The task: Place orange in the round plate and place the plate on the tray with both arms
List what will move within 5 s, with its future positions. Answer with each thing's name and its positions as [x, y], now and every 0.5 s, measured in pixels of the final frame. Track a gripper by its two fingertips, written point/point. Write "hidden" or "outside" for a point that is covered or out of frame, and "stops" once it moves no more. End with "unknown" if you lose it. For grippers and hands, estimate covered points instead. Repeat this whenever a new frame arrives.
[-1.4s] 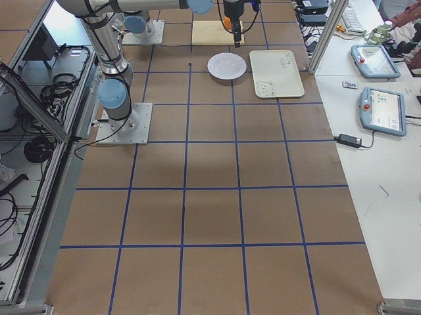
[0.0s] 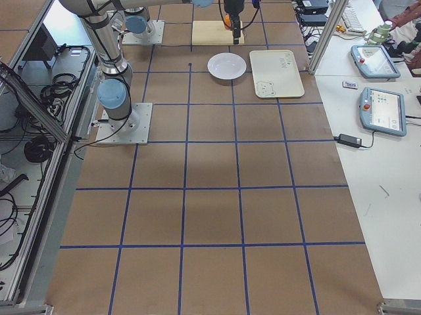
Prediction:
orange: [229, 22] [229, 22] [229, 22] [230, 23] [233, 24] [235, 25] [233, 41] [229, 60] [227, 64] stops
robot's left gripper: outside outside/[228, 1] [226, 9]/[227, 17] [225, 17]/[225, 24] [229, 17]/[228, 22] [232, 20]/[234, 25] [233, 39]/[238, 44] [223, 58]/[229, 64] [223, 56]/[232, 63] [234, 30]/[243, 35] [235, 3]/[241, 9]
robot's right gripper: [234, 31]/[237, 44] [237, 30]/[240, 43] [237, 31]/[240, 43] [237, 31]/[240, 44] [237, 33]/[240, 45] [238, 33]/[241, 45] [238, 33]/[241, 45] [237, 33]/[241, 45] [237, 34]/[240, 46] [238, 32]/[240, 48] [238, 43]/[239, 60]

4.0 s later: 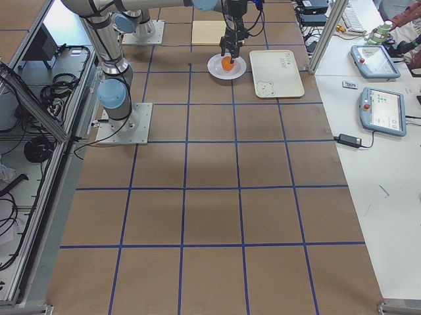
white round plate: [227, 66] [227, 66] [227, 66] [227, 66] [227, 66] [227, 66] [227, 66] [227, 66] [228, 65] [232, 63] [236, 59]
robot's left gripper: [223, 56]/[232, 63] [234, 30]/[243, 35] [235, 3]/[241, 9] outside outside outside stops
robot's right gripper: [237, 34]/[240, 46] [238, 32]/[240, 48] [238, 43]/[239, 60] [227, 59]/[227, 76] [224, 65]/[223, 81] [224, 69]/[221, 84] [224, 71]/[220, 83] [223, 75]/[221, 81] [224, 76]/[223, 78] [233, 72]/[232, 74] [235, 70]/[235, 72]

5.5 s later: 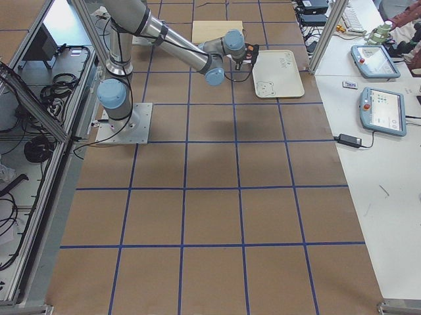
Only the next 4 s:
orange: [245, 51] [258, 53] [272, 55] [278, 58] [276, 60] [275, 62] stops
white round plate: [239, 53] [253, 57] [266, 61] [272, 64] [272, 67] [271, 70] stops
robot's right gripper: [242, 62]/[241, 64] [265, 52]/[265, 54] [278, 67]/[278, 69] [275, 75]/[274, 77] [273, 76]/[273, 78] [276, 71]/[273, 85] [277, 78]/[278, 94] [253, 66]/[255, 80] [235, 46]/[236, 59]

